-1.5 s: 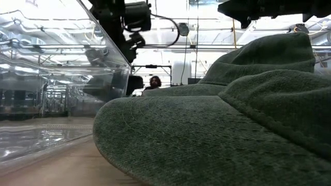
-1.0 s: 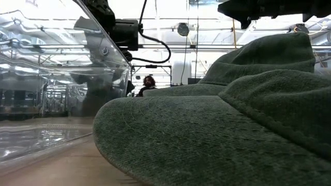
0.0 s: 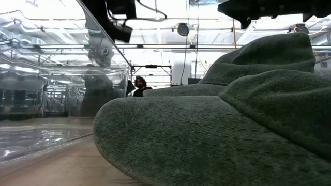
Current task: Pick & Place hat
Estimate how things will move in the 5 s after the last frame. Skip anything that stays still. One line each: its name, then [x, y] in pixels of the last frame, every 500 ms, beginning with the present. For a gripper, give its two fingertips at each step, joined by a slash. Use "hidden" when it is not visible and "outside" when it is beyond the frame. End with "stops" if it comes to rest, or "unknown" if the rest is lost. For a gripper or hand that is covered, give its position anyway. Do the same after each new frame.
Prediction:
green baseball cap: [105, 97] [105, 98] [105, 98] [104, 99] [104, 99] [102, 99] [95, 101] [94, 102] stops
robot's left gripper: [114, 63]/[113, 69] [113, 70]/[115, 70] [112, 91]/[112, 91] [108, 104]/[108, 104] [110, 73]/[110, 73] [108, 93]/[108, 93] [96, 102]/[96, 102] [100, 94]/[100, 94] [108, 92]/[108, 92] [105, 113]/[105, 113] [105, 87]/[105, 87]

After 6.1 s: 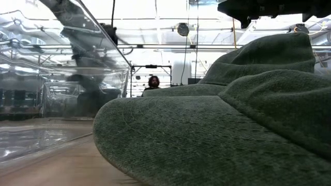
green baseball cap: [242, 73] [242, 73] [242, 73] [242, 73] [242, 73] [242, 73] [242, 73] [242, 72] [241, 71] [236, 68] [216, 33]
robot's left gripper: [103, 97]/[104, 97] [113, 94]/[114, 94] [113, 110]/[114, 110] [122, 73]/[123, 73] [120, 13]/[121, 6] [115, 8]/outside [115, 8]/outside [115, 10]/[116, 0] [116, 13]/[117, 4] stops
robot's right gripper: [218, 5]/[217, 7] [218, 5]/[217, 8] [218, 6]/[217, 8] [218, 5]/[218, 7] outside [285, 25]/[265, 16] [286, 55]/[266, 41] [301, 66]/[275, 54] [260, 76]/[246, 64] [232, 43]/[232, 43] outside

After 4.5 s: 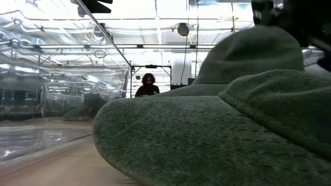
green baseball cap: [236, 68] [216, 33] [192, 29] [180, 33] [183, 23] [183, 11] [184, 0] [184, 0] [182, 0] [177, 0] [172, 0]
robot's left gripper: [116, 13]/[117, 4] [116, 13]/[117, 4] [116, 13]/[117, 4] [116, 13]/[117, 4] [122, 7]/outside [143, 23]/[148, 14] [150, 20]/[152, 5] [163, 16]/outside [167, 12]/outside [167, 0]/outside [166, 3]/outside
robot's right gripper: [232, 43]/[232, 43] outside [184, 7]/[184, 7] [182, 6]/[182, 6] outside outside outside outside outside outside outside

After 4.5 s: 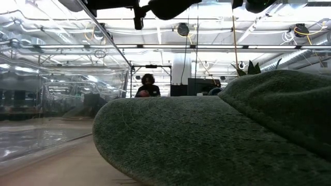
green baseball cap: [177, 0] [172, 0] [169, 0] [167, 1] [165, 1] [162, 7] [157, 11] [135, 11] [112, 42] [106, 51] [101, 59]
robot's left gripper: [167, 0]/outside [166, 3]/outside [162, 6]/outside [160, 10]/outside [156, 4]/[156, 2] [152, 9]/[152, 8] [149, 10]/[149, 10] [130, 6]/[130, 6] [104, 37]/[104, 37] [90, 58]/[90, 58] [96, 57]/[96, 57]
robot's right gripper: outside outside outside outside outside [175, 16]/[176, 15] [176, 36]/[181, 37] [181, 46]/[185, 50] [186, 37]/[190, 41] stops

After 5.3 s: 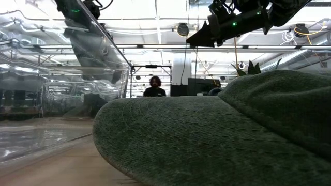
green baseball cap: [97, 65] [97, 66] [96, 68] [98, 80] [100, 88] [98, 91] [96, 93] [94, 94] [91, 95] stops
robot's left gripper: [99, 46]/[99, 46] [95, 47]/[96, 47] [93, 48]/[93, 48] [98, 58]/[98, 58] [101, 64]/[101, 64] [104, 74]/[104, 74] [94, 76]/[97, 75] [82, 76]/[87, 76] [70, 70]/[73, 75] [63, 67]/[70, 73] [74, 79]/[78, 79]

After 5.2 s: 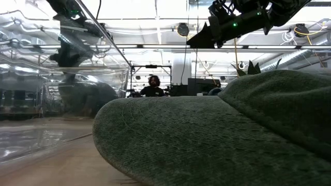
green baseball cap: [90, 95] [92, 96] [92, 96] [92, 95] [92, 95] [92, 95] [93, 95] [93, 95] [129, 49] [130, 74] [110, 92]
green baseball cap: [91, 106] [91, 106] [91, 106] [91, 106] [91, 106] [91, 106] [91, 106] [93, 105] [133, 61] [138, 85] [114, 100]
robot's left gripper: [76, 79]/[79, 78] [81, 81]/[82, 81] [94, 69]/[94, 69] [108, 11]/[108, 11] [92, 46]/[94, 44] [79, 80]/[89, 75] [85, 78]/[90, 74] [93, 68]/[93, 68] [110, 30]/[110, 29] [111, 61]/[111, 61] [94, 81]/[95, 81]

